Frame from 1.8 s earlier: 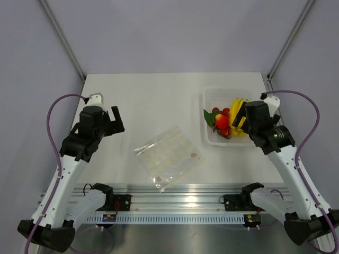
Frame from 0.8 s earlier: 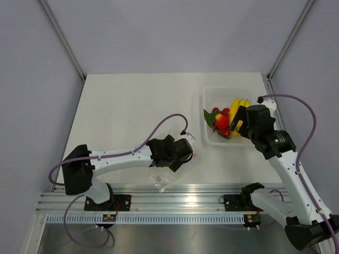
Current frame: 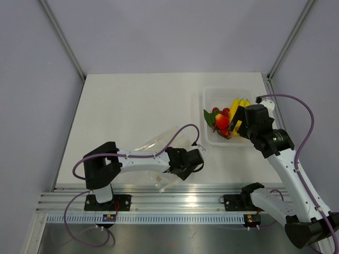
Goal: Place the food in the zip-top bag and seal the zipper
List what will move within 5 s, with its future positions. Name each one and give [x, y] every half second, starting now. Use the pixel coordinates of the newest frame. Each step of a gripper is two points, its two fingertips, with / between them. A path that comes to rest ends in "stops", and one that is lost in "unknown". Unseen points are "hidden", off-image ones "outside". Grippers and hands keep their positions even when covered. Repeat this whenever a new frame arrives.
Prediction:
clear dotted zip-top bag: [168, 158] [168, 158] [168, 157] [164, 157] [160, 155] [158, 152] [156, 150] stops
robot's left gripper: [177, 167]/[184, 173] [176, 171]/[182, 176] [178, 174]/[180, 177] [180, 175]/[180, 175] [176, 162]/[176, 162] [175, 154]/[175, 154] [173, 149]/[173, 149] stops
robot's right gripper: [233, 124]/[252, 131] [231, 125]/[250, 132] [231, 125]/[250, 133] [232, 126]/[250, 133] [228, 127]/[247, 134] [206, 133]/[222, 138] [180, 147]/[195, 149] [175, 144]/[189, 146] stops

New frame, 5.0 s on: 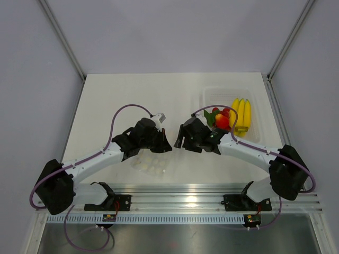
clear dotted zip-top bag: [155, 151] [156, 150] [157, 151] [158, 152] [158, 146] [158, 135] [161, 134] [164, 133] [166, 134] stops
robot's left gripper: [172, 149]/[172, 149] [171, 149]/[171, 149] [166, 150]/[174, 150] [167, 151]/[172, 151] [166, 145]/[166, 145] [160, 129]/[160, 129] [166, 131]/[166, 131] [169, 129]/[169, 129] [171, 129]/[175, 129] [171, 130]/[176, 131] [174, 132]/[176, 133]
robot's right gripper: [176, 145]/[188, 148] [180, 147]/[180, 147] [176, 145]/[176, 145] [175, 146]/[175, 146] [182, 144]/[182, 144] [182, 135]/[182, 135] [180, 131]/[185, 132] [184, 130]/[185, 130] [183, 132]/[183, 132] stops

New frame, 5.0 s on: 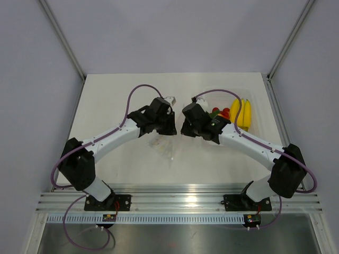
clear dotted zip-top bag: [166, 135] [163, 137] [161, 136] [159, 135] [157, 134] [157, 133] [156, 132] [157, 129] [158, 124] [161, 122] [165, 120]
robot's left gripper: [174, 132]/[176, 133] [166, 132]/[166, 132] [162, 129]/[162, 129] [162, 130]/[162, 130] [163, 131]/[163, 131] [164, 128]/[164, 128] [164, 129]/[164, 129] [164, 129]/[164, 129] [164, 124]/[164, 124] [168, 117]/[168, 117] [169, 118]/[169, 118]
robot's right gripper: [182, 130]/[182, 130] [185, 134]/[185, 134] [182, 133]/[188, 135] [178, 132]/[187, 134] [176, 128]/[188, 130] [215, 112]/[231, 118] [243, 117]/[257, 127] [239, 125]/[244, 129] [237, 118]/[250, 129] [189, 117]/[203, 122] [171, 115]/[186, 118]

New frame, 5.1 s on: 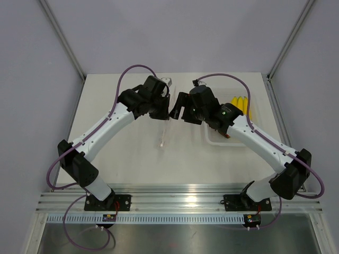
clear dotted zip-top bag: [165, 120] [166, 121] [168, 109] [176, 115] [173, 102] [170, 129] [172, 131] [176, 132] stops
robot's left gripper: [169, 118]/[169, 118] [169, 118]/[169, 118] [166, 99]/[166, 99] [163, 113]/[163, 113] [157, 96]/[157, 96] [157, 120]/[157, 120] [164, 123]/[164, 123] [171, 122]/[171, 122] stops
robot's right gripper: [170, 114]/[185, 118] [174, 117]/[180, 118] [181, 98]/[181, 98] [192, 106]/[192, 106] [193, 102]/[193, 102] [188, 126]/[188, 126] [184, 125]/[189, 126] [178, 120]/[191, 123] [199, 110]/[213, 114] [218, 116]/[233, 120] [219, 117]/[232, 120]

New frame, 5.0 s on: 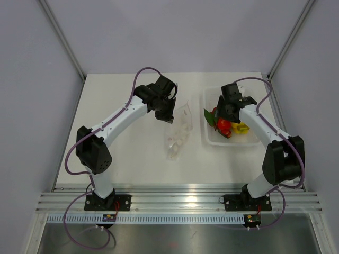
red pear: [224, 122] [223, 123] [221, 118] [195, 114] [181, 127] stops
red lychee bunch with green leaves: [219, 122] [218, 122] [218, 122] [218, 122] [218, 122] [218, 122] [218, 122] [219, 120] [216, 112] [203, 104] [187, 104]
robot's right gripper: [219, 117]/[232, 120] [223, 118]/[228, 120] [225, 112]/[231, 114] [193, 106]/[200, 107] [187, 109]/[200, 111] [213, 118]/[224, 121] [212, 126]/[219, 128] [214, 129]/[214, 129] [222, 115]/[222, 115] [206, 114]/[206, 114] [187, 120]/[187, 120]

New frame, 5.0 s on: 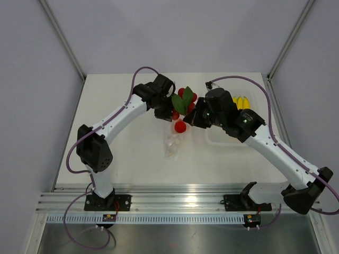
clear dotted zip-top bag: [176, 131] [172, 131] [168, 132] [163, 132] [163, 130] [159, 129] [155, 128] [153, 126] [156, 128] [160, 132] [158, 132]
red pear: [180, 126] [176, 127] [172, 127] [171, 128] [171, 127] [166, 125] [159, 122] [156, 118] [157, 121] [153, 129] [150, 130]
red lychee bunch with green leaves: [185, 104] [183, 110] [181, 117] [180, 122] [181, 125] [177, 124] [172, 122] [171, 120] [172, 119] [173, 118] [171, 116]
robot's right gripper: [186, 119]/[186, 119] [178, 129]/[178, 129] [177, 133]/[177, 133] [178, 138]/[178, 138] [183, 138]/[183, 138] [179, 139]/[179, 139] [172, 134]/[172, 134] [172, 132]/[172, 132] [175, 129]/[175, 129] [176, 128]/[176, 128] [174, 127]/[174, 127]

